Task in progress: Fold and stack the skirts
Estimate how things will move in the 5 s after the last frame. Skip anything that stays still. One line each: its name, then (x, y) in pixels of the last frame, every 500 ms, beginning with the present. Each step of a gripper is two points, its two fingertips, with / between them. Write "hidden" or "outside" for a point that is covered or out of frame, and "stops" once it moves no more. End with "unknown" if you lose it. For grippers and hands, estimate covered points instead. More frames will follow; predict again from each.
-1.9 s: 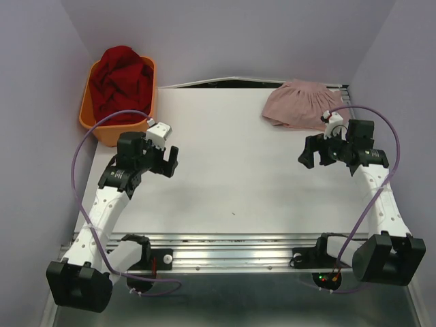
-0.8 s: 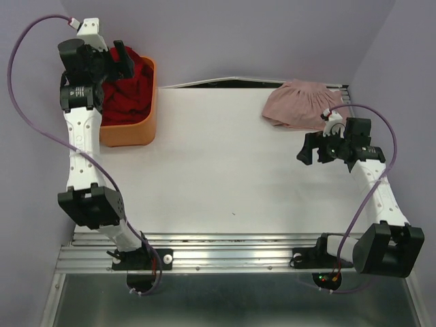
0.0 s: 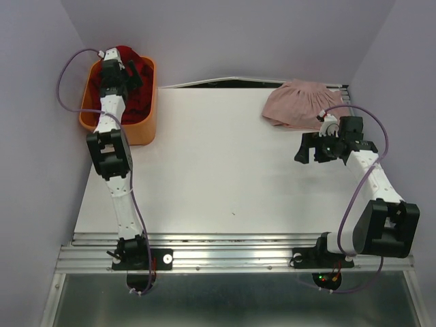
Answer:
red pleated skirt: (121, 87) (121, 87) (123, 71) (149, 60) (203, 134) (218, 174) (217, 177) (216, 177) (216, 177) (217, 178) (222, 184)
robot's left gripper: (121, 87)/(138, 80) (133, 91)/(139, 89) (123, 44)/(123, 44) outside (188, 47)/(188, 47) (212, 129)/(212, 129) (192, 105)/(208, 112) (209, 161)/(203, 183) (224, 180)/(212, 195) (221, 155)/(221, 155) (211, 127)/(211, 128)
robot's right gripper: (295, 158)/(313, 155) (296, 157)/(315, 155) (297, 155)/(316, 153) (298, 150)/(318, 147) (297, 150)/(315, 145) (294, 157)/(307, 152) (271, 171)/(280, 165) (261, 181)/(267, 179) (265, 180)/(267, 180) (263, 163)/(267, 161) (256, 169)/(260, 168)

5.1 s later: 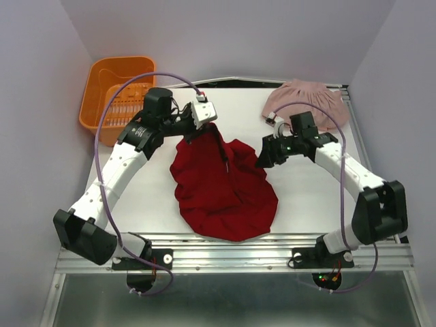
red pleated skirt: (223, 186) (222, 178) (220, 171) (219, 166) (218, 165) (217, 161) (220, 144) (219, 117) (219, 97) (226, 167) (230, 172)
robot's left gripper: (212, 127)/(213, 128) (208, 115)/(209, 116) (205, 112)/(205, 112) (203, 111)/(203, 111) (203, 110)/(204, 110) (198, 104)/(198, 105) (180, 98)/(181, 99) (176, 68)/(177, 69) (176, 73)/(177, 74) (169, 161)/(178, 185) (173, 154)/(179, 167)
robot's right gripper: (254, 166)/(260, 163) (245, 197)/(251, 183) (228, 187)/(234, 176) (235, 174)/(245, 159) (229, 184)/(236, 166) (230, 171)/(230, 171) (266, 120)/(266, 120) (263, 64)/(263, 64) (269, 62)/(269, 62) (288, 192)/(288, 168) (274, 169)/(279, 154)

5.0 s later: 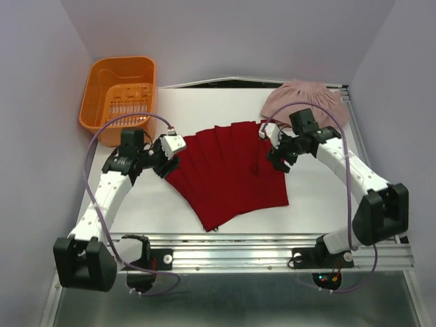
red pleated skirt: (230, 172) (230, 172) (227, 167) (221, 159) (221, 159) (221, 159) (224, 163) (230, 177) (230, 177) (227, 178) (225, 175)
robot's left gripper: (173, 154)/(179, 167) (173, 153)/(177, 162) (182, 178)/(182, 181) (233, 202)/(231, 206) (171, 134)/(174, 139) (156, 135)/(164, 141) (153, 153)/(158, 161) (171, 199)/(169, 211) (168, 208)/(167, 211) (164, 179)/(164, 179) (173, 132)/(173, 132)
robot's right gripper: (274, 169)/(279, 154) (275, 181)/(281, 173) (276, 170)/(282, 161) (270, 152)/(276, 142) (241, 173)/(246, 162) (222, 217)/(224, 206) (238, 216)/(238, 215) (249, 230)/(249, 229) (244, 228)/(244, 227) (234, 234)/(234, 234) (231, 207)/(231, 206)

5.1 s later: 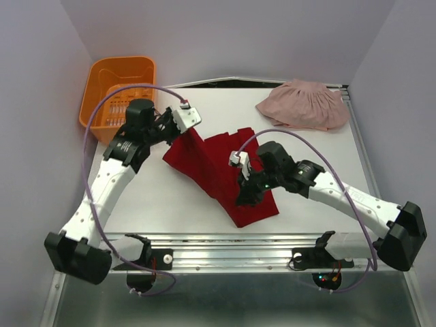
red pleated skirt: (224, 174) (229, 170) (232, 170) (232, 170) (231, 170) (231, 169) (230, 168) (230, 168) (230, 168) (229, 170) (229, 174)
robot's left gripper: (185, 123)/(185, 123) (230, 111)/(230, 111) (244, 110)/(250, 122) (211, 94)/(225, 107) (193, 162)/(198, 165) (187, 131)/(196, 136) (221, 163)/(227, 183) (234, 194)/(234, 214) (237, 204)/(237, 213) (238, 211)/(238, 211) (241, 221)/(238, 229)
robot's right gripper: (236, 203)/(236, 202) (252, 193)/(253, 193) (260, 198)/(272, 184) (263, 186)/(273, 180) (261, 195)/(266, 195) (248, 193)/(257, 196) (257, 178)/(267, 181) (254, 181)/(263, 186) (252, 181)/(260, 186) stops

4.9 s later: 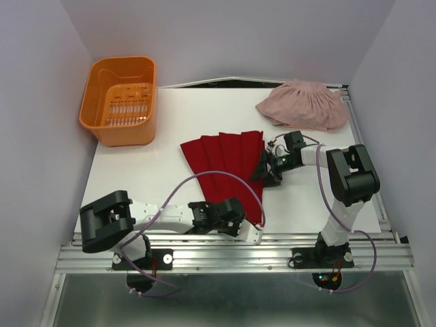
red pleated skirt: (229, 174) (229, 175) (230, 177) (232, 183) (232, 183) (233, 187) (231, 190) (229, 192) (230, 196) (229, 194) (228, 191)
robot's left gripper: (239, 223)/(238, 223) (242, 216)/(237, 235) (242, 225)/(238, 240) (245, 230)/(242, 244) (243, 234)/(243, 234) (246, 235)/(246, 235) (248, 227)/(248, 227) (247, 185)/(247, 185) (235, 186)/(235, 186) (237, 185)/(237, 185) (237, 175)/(237, 175)
robot's right gripper: (250, 180)/(258, 186) (252, 182)/(257, 186) (257, 191)/(258, 191) (259, 197)/(260, 197) (259, 196)/(260, 196) (257, 157)/(270, 158) (246, 159)/(251, 160) (242, 184)/(245, 186) (243, 176)/(248, 177) (237, 154)/(241, 154) (237, 173)/(237, 174)

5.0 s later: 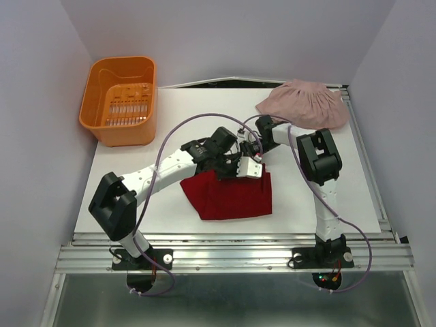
red pleated skirt: (228, 191) (228, 188) (228, 184) (228, 184) (228, 184) (227, 177) (223, 163) stops
robot's left gripper: (236, 174)/(236, 174) (234, 167)/(234, 167) (234, 167)/(234, 168) (231, 131)/(234, 152) (221, 145)/(234, 162) (219, 173)/(227, 172) (213, 136)/(228, 146) (230, 156)/(240, 175) (246, 173)/(250, 194) (246, 182)/(246, 188) (246, 180)/(246, 181)
robot's right gripper: (237, 174)/(237, 174) (237, 175)/(237, 175) (236, 168)/(238, 168) (240, 145)/(246, 144) (249, 140)/(256, 140) (239, 180)/(245, 183) (237, 155)/(248, 156) (259, 164)/(276, 171) (256, 167)/(269, 178) (253, 168)/(264, 179) (252, 168)/(262, 180)

